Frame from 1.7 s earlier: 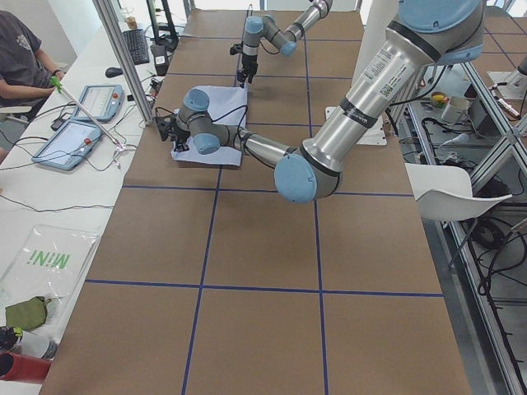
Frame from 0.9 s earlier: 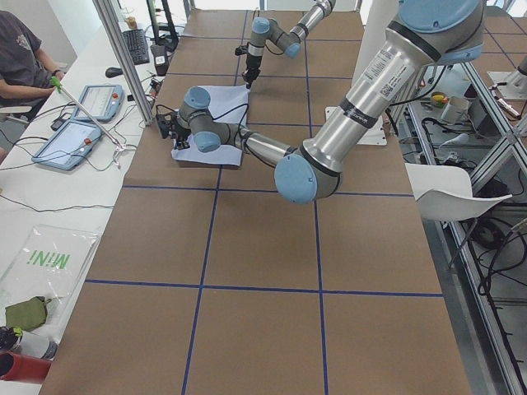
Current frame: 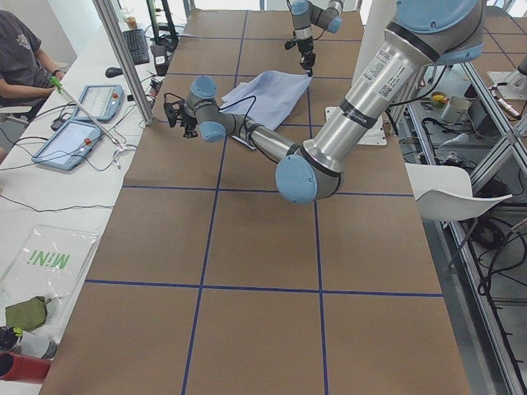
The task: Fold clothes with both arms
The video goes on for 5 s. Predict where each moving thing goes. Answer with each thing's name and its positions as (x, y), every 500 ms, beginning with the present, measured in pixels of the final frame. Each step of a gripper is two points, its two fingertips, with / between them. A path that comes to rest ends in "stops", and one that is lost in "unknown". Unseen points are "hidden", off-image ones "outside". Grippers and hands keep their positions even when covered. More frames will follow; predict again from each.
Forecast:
light blue shirt: (260, 105) (287, 100) (291, 99) (291, 99) (291, 99) (289, 99) (284, 101) (277, 103) (256, 113) (244, 119) (244, 119)
robot's left gripper: (191, 135)/(188, 125) (226, 129)/(223, 119) (265, 133)/(259, 121) (283, 138)/(276, 128) (284, 138)/(277, 128) (283, 138)/(276, 129) (277, 135)/(276, 135) (247, 132)/(247, 132) (202, 134)/(202, 134) (192, 135)/(191, 126) (199, 133)/(197, 123)
robot's right gripper: (324, 75)/(325, 75) (346, 75)/(349, 69) (297, 67)/(307, 62) (266, 63)/(278, 60) (260, 64)/(271, 62) (259, 68)/(270, 66) (260, 70)/(271, 68) (260, 71)/(271, 68) (262, 72)/(273, 69) (267, 82)/(276, 79) (277, 95)/(285, 90)

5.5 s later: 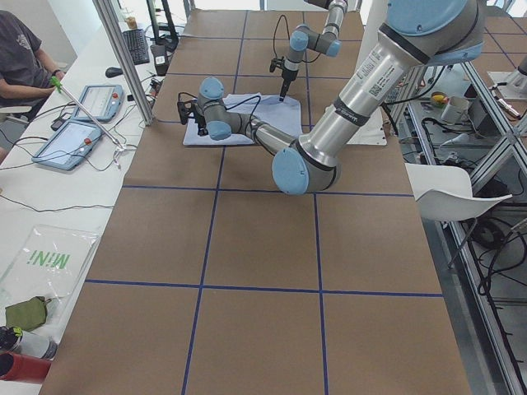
robot's right gripper: (282, 101)/(286, 91) (268, 93)/(270, 82) (265, 88)/(268, 78) (269, 92)/(274, 83) (260, 96)/(262, 85) (246, 91)/(247, 79) (242, 85)/(245, 75) (256, 83)/(266, 78) (275, 92)/(288, 90) (286, 99)/(299, 96) (290, 103)/(303, 99)

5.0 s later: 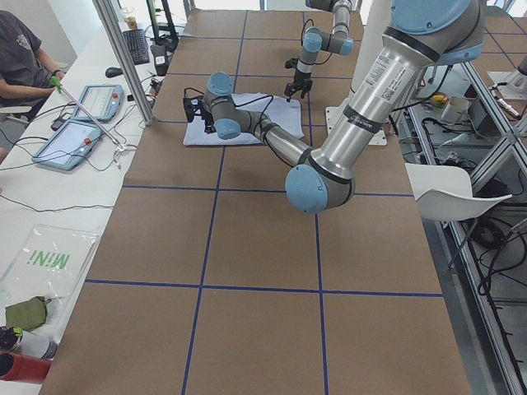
light blue shirt: (244, 119) (244, 119) (244, 119) (244, 119) (245, 119) (246, 118) (246, 118) (246, 118) (246, 118) (248, 118) (259, 115)
robot's left gripper: (207, 131)/(204, 119) (207, 131)/(204, 119) (208, 131)/(205, 119) (212, 132)/(209, 120) (257, 132)/(252, 121) (294, 140)/(289, 130) (305, 143)/(300, 135) (308, 143)/(304, 137) (304, 139)/(304, 139) (304, 130)/(304, 130) (315, 112)/(315, 111)
robot's right gripper: (290, 103)/(303, 99) (292, 104)/(302, 101) (293, 103)/(296, 102) (294, 101)/(294, 100) (297, 99)/(297, 99) (299, 99)/(299, 99) (299, 99)/(299, 99) (299, 99)/(299, 99) (299, 99)/(300, 99) (302, 98)/(302, 98) (313, 82)/(314, 82)

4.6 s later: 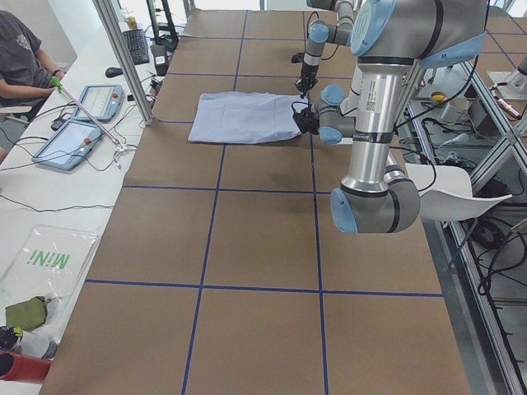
light blue shirt: (249, 118) (261, 114) (256, 114) (250, 115) (246, 115) stops
robot's left gripper: (305, 128)/(305, 128) (315, 108)/(315, 107) (289, 97)/(289, 96) (258, 101)/(258, 101) (234, 115)/(234, 115) (210, 127)/(207, 120) (201, 126)/(196, 113) (201, 143)/(203, 129) (190, 183)/(199, 168) (180, 230)/(195, 212) (185, 249)/(203, 226)
robot's right gripper: (303, 97)/(304, 97) (312, 78)/(313, 78) (287, 72)/(287, 72) (262, 73)/(263, 73) (245, 84)/(246, 83) (222, 90)/(229, 87) (211, 81)/(224, 76) (211, 64)/(220, 58) (219, 42)/(223, 35) (235, 28)/(236, 22) (246, 21)/(247, 14)

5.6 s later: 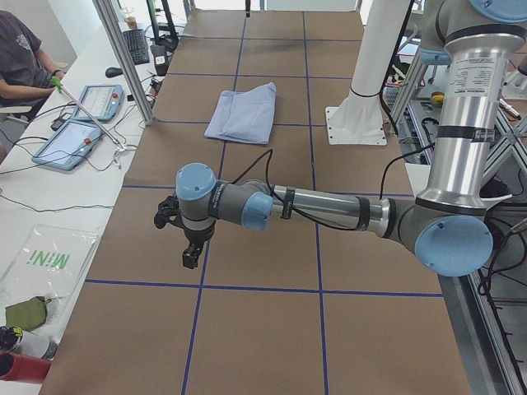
robot's left gripper: (195, 265)/(208, 239) (195, 261)/(208, 236) (196, 261)/(209, 236) (200, 261)/(213, 235) (201, 253)/(214, 227) (202, 251)/(215, 225) (203, 249)/(217, 224) stops

